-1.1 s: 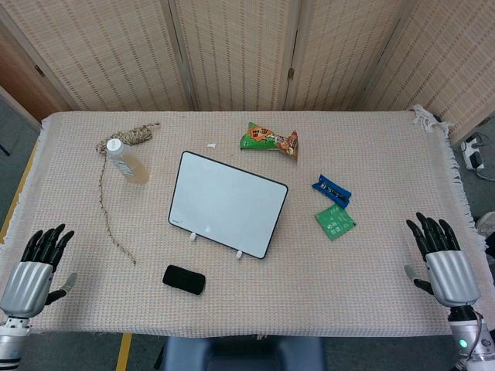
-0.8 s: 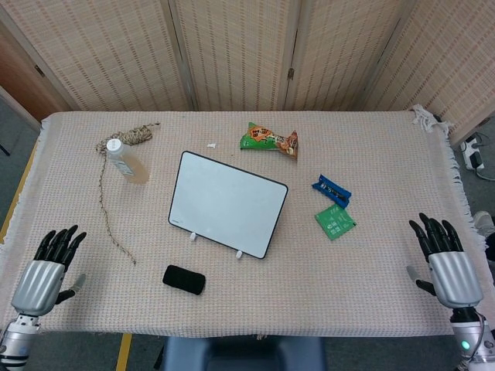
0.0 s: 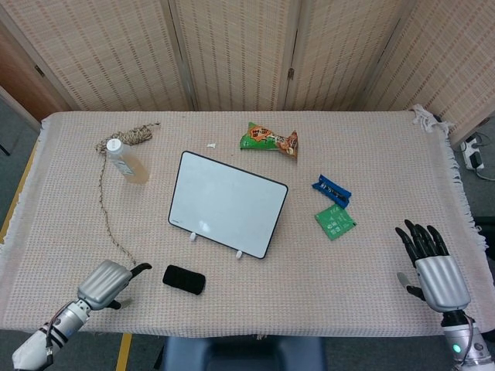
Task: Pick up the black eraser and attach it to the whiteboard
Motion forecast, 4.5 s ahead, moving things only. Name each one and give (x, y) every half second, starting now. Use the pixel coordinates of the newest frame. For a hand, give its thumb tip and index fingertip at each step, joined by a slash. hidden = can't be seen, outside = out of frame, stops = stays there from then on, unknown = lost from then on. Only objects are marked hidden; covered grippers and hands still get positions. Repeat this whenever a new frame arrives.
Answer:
black eraser: (184, 280) (184, 280) (184, 280) (185, 278) (191, 263) (212, 232) (235, 214) (244, 210) stops
left robot hand: (130, 301)/(152, 267) (151, 299)/(172, 267) (165, 294)/(188, 265) (176, 288)/(193, 265) (183, 273)/(196, 249) (205, 244)/(214, 220) (230, 228)/(238, 204) (239, 223)/(250, 200) (231, 228)/(244, 199) (158, 255)/(165, 214)
right robot hand: (399, 274)/(396, 228) (401, 272)/(398, 226) (402, 271)/(400, 225) (405, 269)/(403, 223) (405, 269)/(404, 223) (406, 266)/(406, 220) (413, 262)/(415, 214) (415, 260)/(419, 213) (412, 263)/(414, 216) (401, 270)/(399, 225)

